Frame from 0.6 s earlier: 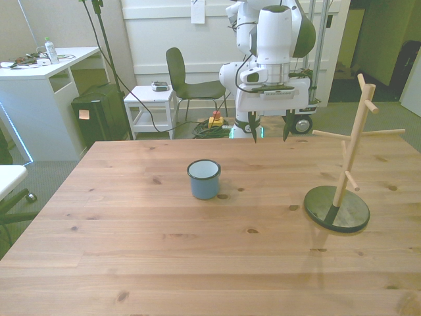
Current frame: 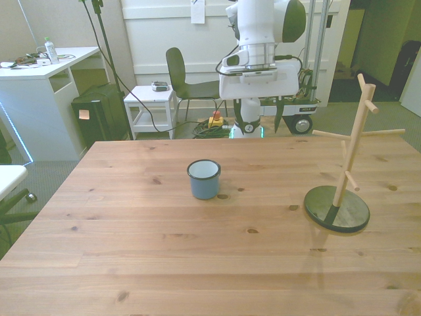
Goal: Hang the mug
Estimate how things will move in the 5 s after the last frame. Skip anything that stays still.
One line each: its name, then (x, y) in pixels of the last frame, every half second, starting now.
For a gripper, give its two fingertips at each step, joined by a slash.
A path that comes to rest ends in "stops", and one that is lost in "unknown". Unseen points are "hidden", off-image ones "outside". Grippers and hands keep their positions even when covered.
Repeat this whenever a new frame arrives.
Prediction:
blue enamel mug: (204, 179) (204, 179) (204, 179) (204, 179) (202, 180) (200, 179) (196, 179) (194, 171) (197, 146) (211, 128) (241, 119)
robot gripper: (243, 134)/(276, 133) (225, 147)/(256, 148) (207, 160)/(236, 164) (195, 172)/(222, 179) (195, 178)/(219, 185) (199, 179)/(213, 185) (201, 181)/(209, 185) (204, 170)/(209, 173) (208, 142)/(212, 144) (223, 122)/(228, 123) (257, 114)/(261, 115)

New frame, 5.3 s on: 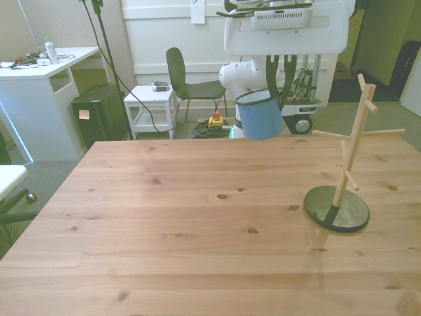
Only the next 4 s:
blue enamel mug: (260, 115) (269, 122) (279, 127) (289, 133) (299, 138) (309, 142) (318, 146) (321, 149) (324, 151)
robot gripper: (277, 109)/(281, 111) (286, 117)/(290, 118) (296, 123)/(301, 124) (307, 129)/(311, 130) (317, 134)/(322, 135) (327, 138)/(332, 140) (337, 143)/(342, 144) (340, 145)/(345, 147) (343, 148)/(348, 149)

